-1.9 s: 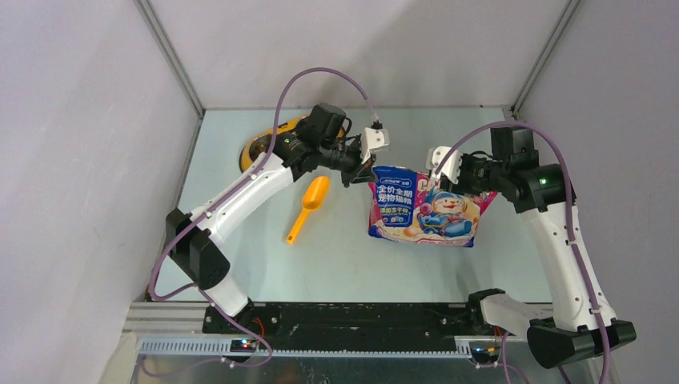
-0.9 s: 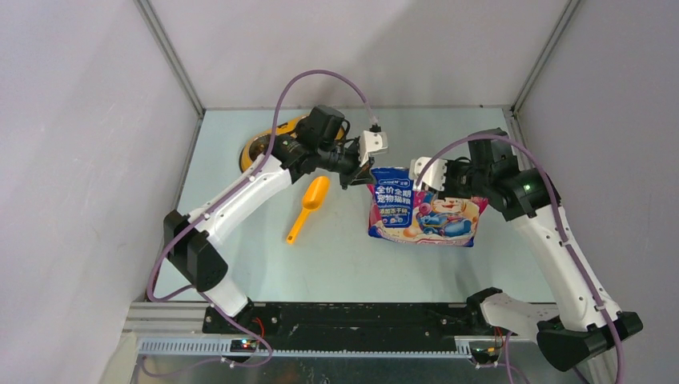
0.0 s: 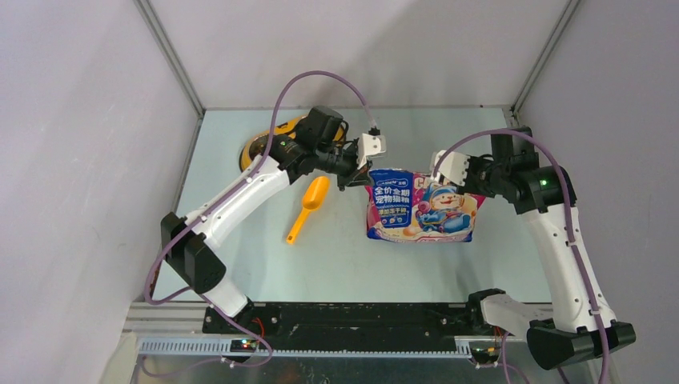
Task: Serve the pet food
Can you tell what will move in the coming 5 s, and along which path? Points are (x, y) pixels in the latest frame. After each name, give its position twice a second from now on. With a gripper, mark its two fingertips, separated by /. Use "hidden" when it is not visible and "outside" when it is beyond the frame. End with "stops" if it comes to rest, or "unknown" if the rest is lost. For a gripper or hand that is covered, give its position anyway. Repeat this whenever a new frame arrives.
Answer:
robot's left gripper: (373, 183)/(373, 183) (371, 181)/(371, 188) (393, 161)/(393, 188) (404, 173)/(405, 186) (405, 176)/(405, 176) stops
robot's right gripper: (470, 178)/(471, 176) (472, 175)/(472, 175) (472, 176)/(472, 175) (464, 177)/(469, 166) (438, 179)/(443, 168) (423, 177)/(426, 168) (422, 176)/(422, 176) (430, 170)/(432, 168) (439, 167)/(440, 165) (448, 166)/(449, 165) (463, 166)/(464, 165)

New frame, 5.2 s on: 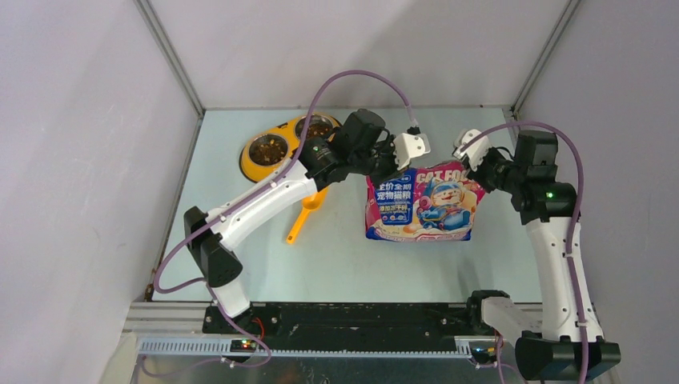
robot's left gripper: (402, 174)/(402, 174) (401, 174)/(401, 174) (399, 174)/(399, 174) (394, 175)/(394, 175) (393, 143)/(402, 175) (431, 160)/(438, 192) (434, 166)/(437, 175) (436, 170)/(436, 170) (434, 169)/(434, 169) (427, 170)/(427, 170) (423, 169)/(423, 169)
robot's right gripper: (468, 166)/(468, 165) (479, 166)/(480, 164) (491, 164)/(492, 163) (523, 148)/(524, 147) (490, 171)/(507, 145) (470, 175)/(483, 150) (465, 177)/(476, 156) (467, 175)/(476, 159) (474, 164)/(474, 163) stops

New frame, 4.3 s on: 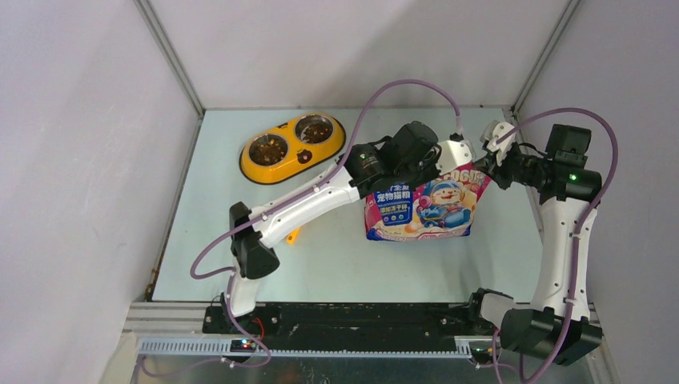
robot's left gripper: (427, 170)/(427, 170) (423, 169)/(423, 169) (418, 168)/(418, 168) (404, 163)/(404, 163) (393, 160)/(394, 162) (377, 156)/(379, 159) (367, 158)/(367, 158) (326, 126)/(347, 155) (289, 125)/(316, 150) (299, 143)/(321, 170) (302, 145)/(322, 173)
robot's right gripper: (474, 164)/(474, 164) (474, 163)/(474, 163) (474, 163)/(474, 163) (475, 164)/(475, 164) (475, 164)/(475, 164) (476, 164)/(476, 164) (477, 165)/(477, 165) (481, 168)/(492, 154) (480, 165)/(502, 140) (439, 173)/(451, 144) (434, 163)/(439, 148)

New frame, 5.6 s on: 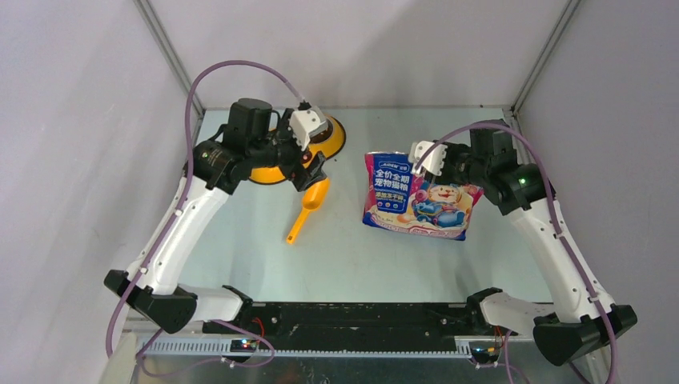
robot's left gripper: (307, 147)/(325, 175) (348, 145)/(358, 177) (364, 147)/(369, 180) (378, 149)/(379, 185) (388, 149)/(388, 184) (383, 154)/(383, 188) (355, 153)/(357, 188) (340, 157)/(344, 191) (337, 157)/(341, 192) (332, 160)/(337, 194) (322, 161)/(328, 194)
robot's right gripper: (436, 168)/(439, 154) (436, 173)/(439, 161) (438, 167)/(439, 163) (439, 165)/(439, 161) (424, 166)/(427, 157) (420, 166)/(422, 160) (413, 160)/(413, 160) (427, 168)/(432, 152) (452, 168)/(453, 166) (452, 168)/(461, 146) (460, 169)/(470, 148)

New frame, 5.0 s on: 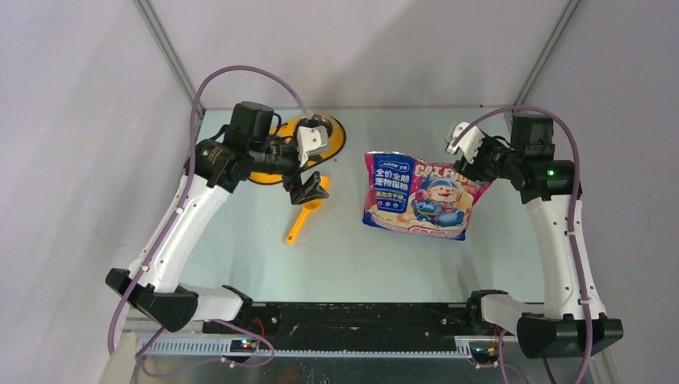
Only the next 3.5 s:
robot's left gripper: (321, 160)/(328, 194) (326, 159)/(333, 191) (396, 141)/(396, 176) (425, 156)/(423, 186) (424, 166)/(424, 166) (419, 141)/(425, 174) (314, 119)/(337, 151) (216, 178)/(252, 192)
robot's right gripper: (461, 168)/(470, 150) (461, 170)/(467, 157) (474, 172)/(488, 151) (474, 178)/(491, 157) (470, 183)/(486, 162) (467, 186)/(489, 158) (480, 169)/(518, 148) (498, 192)/(545, 182)

